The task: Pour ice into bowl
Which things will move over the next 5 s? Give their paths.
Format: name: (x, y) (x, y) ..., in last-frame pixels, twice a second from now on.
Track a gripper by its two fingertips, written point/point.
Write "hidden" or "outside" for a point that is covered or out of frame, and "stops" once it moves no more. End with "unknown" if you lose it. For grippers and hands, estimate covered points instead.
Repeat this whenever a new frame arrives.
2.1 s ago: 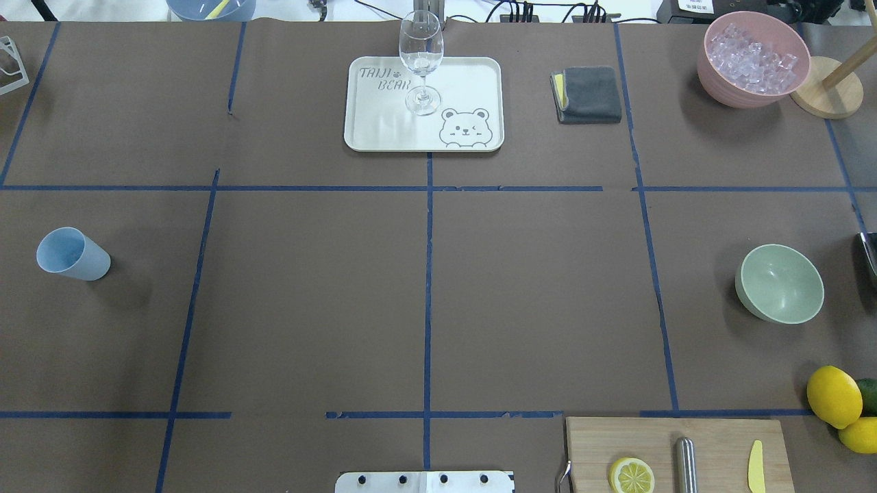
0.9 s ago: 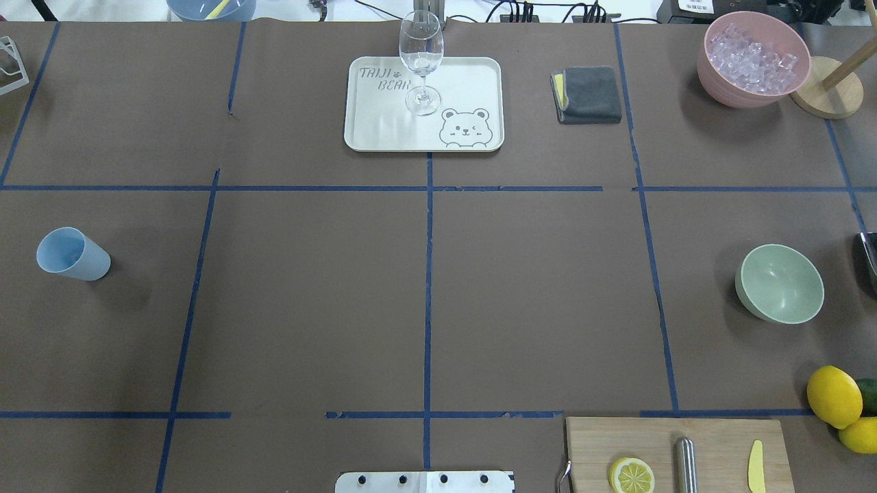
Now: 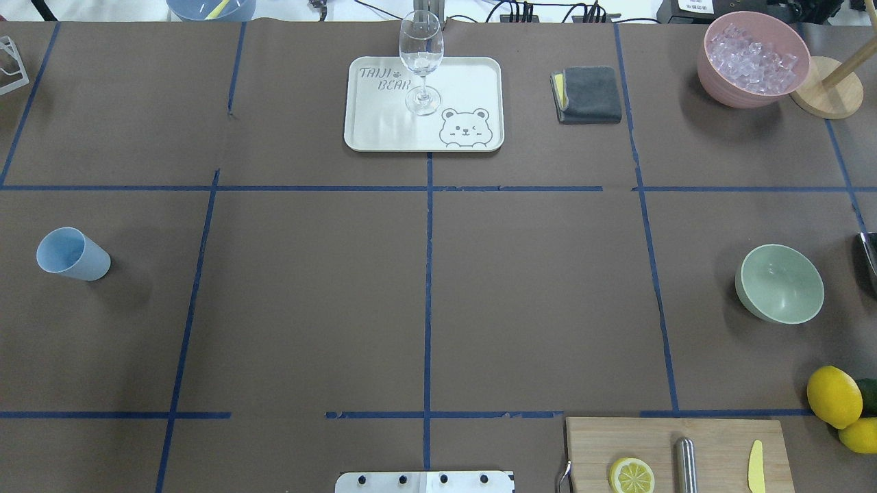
light green bowl: (780, 283) (780, 283) (780, 283) (767, 279) (747, 268) (655, 245) (546, 234) (400, 247) (326, 257) (307, 260) (307, 260)
robot's right gripper: outside (820, 257)/(864, 244) (783, 278)/(825, 264) (788, 277)/(797, 273) (771, 259)/(773, 259) (691, 229)/(693, 229) (572, 233)/(575, 233) (440, 249)/(443, 249) (357, 260)/(360, 261) (344, 261)/(349, 262) (335, 252)/(357, 254)

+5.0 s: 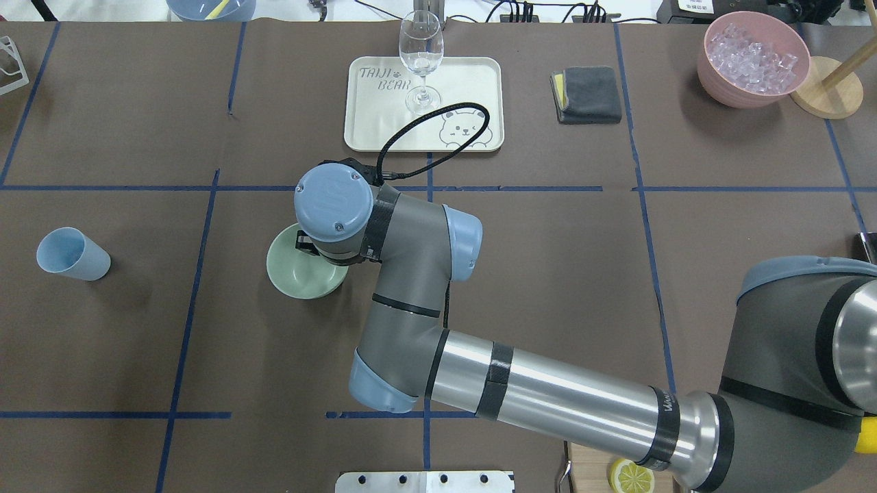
robot's left gripper: outside outside outside outside outside outside outside/(22, 238) (13, 263)/(64, 270) (22, 277)/(73, 281) (48, 270)/(98, 274) (69, 266)/(117, 271)
robot's right gripper: (336, 254)/(356, 256) (353, 192)/(408, 197) (524, 138)/(577, 132) (739, 114)/(784, 97) outside outside outside stops

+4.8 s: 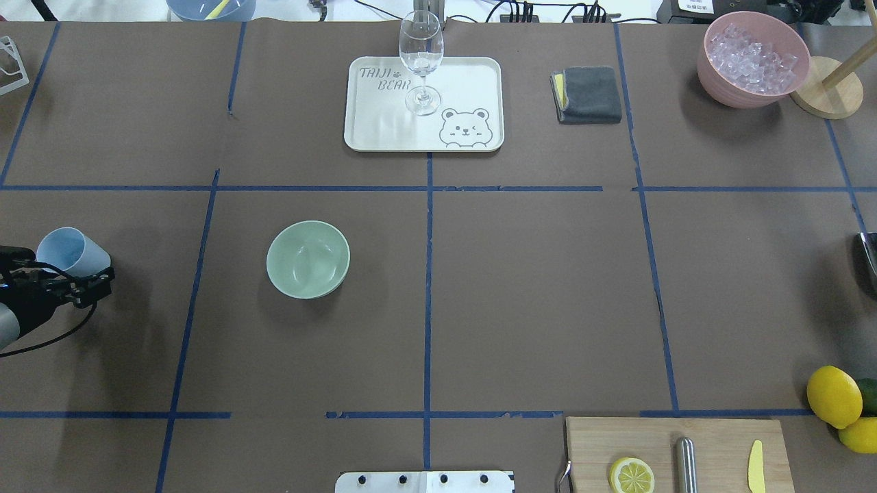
light blue cup: (74, 255) (75, 254) (74, 251) (70, 247) (63, 224) (77, 190) (113, 155) (142, 136) (189, 139) (225, 167) (246, 179)
ice cubes: hidden hidden hidden hidden hidden hidden (119, 162) (147, 143) (191, 146) (223, 172) (244, 182)
robot's left gripper: (62, 267)/(111, 272) (72, 264)/(118, 269) (65, 256)/(111, 261) (61, 250)/(106, 255) (63, 241)/(99, 245) (61, 187)/(100, 204) (112, 151)/(149, 172) (126, 125)/(164, 148) (179, 132)/(215, 157) (209, 155)/(242, 182) (222, 155)/(248, 184)

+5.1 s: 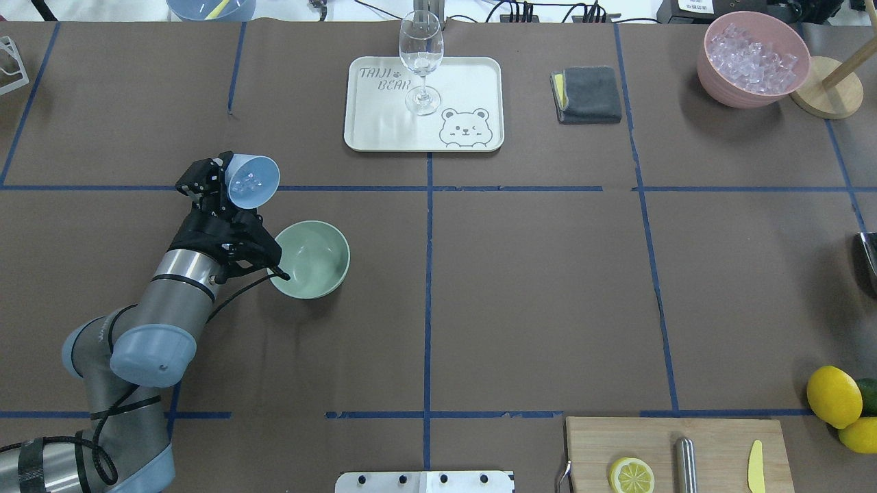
light blue cup: (251, 181) (251, 187) (253, 198) (256, 203) (258, 205) (258, 205) (259, 204) (259, 203) (259, 188) (264, 185) (269, 185)
ice cubes: (248, 183) (250, 190) hidden hidden hidden hidden (313, 264) stops
robot's left gripper: (227, 156)/(250, 185) (233, 160)/(245, 188) (240, 176)/(245, 202) (249, 183)/(247, 207) (258, 184)/(250, 206) (260, 183)/(248, 204) (259, 183)/(247, 203) (259, 182)/(247, 202) (254, 164)/(251, 187) (243, 160)/(269, 189) (252, 166)/(293, 189)

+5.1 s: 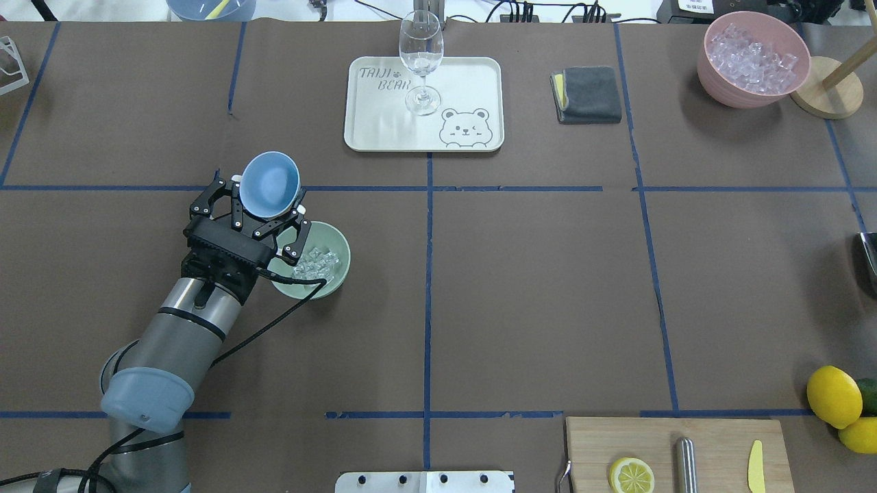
light blue cup: (270, 185) (229, 182) (161, 186) (86, 198) (41, 214) (58, 239) (48, 240) (53, 246) (60, 252) stops
robot's left gripper: (254, 170)/(297, 191) (230, 180)/(268, 195) (143, 185)/(178, 193) (66, 209)/(99, 208) (32, 217)/(67, 215) (56, 244)/(91, 244) (41, 242)/(78, 244) (50, 249)/(88, 253) (52, 251)/(91, 255) (44, 248)/(95, 255) (25, 223)/(79, 233)

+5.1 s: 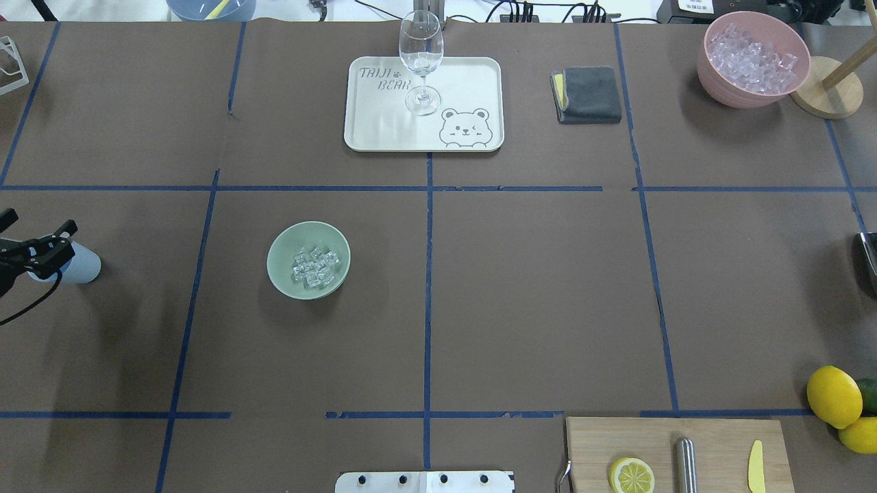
robot's left gripper: (16, 213)/(71, 224) outside/(36, 184) outside outside outside outside outside stops
robot's right gripper: outside outside outside outside outside (722, 185)/(767, 172) (496, 214)/(553, 208) (351, 218)/(410, 217) (317, 238)/(371, 238) (323, 256)/(372, 256) (339, 267)/(351, 267)

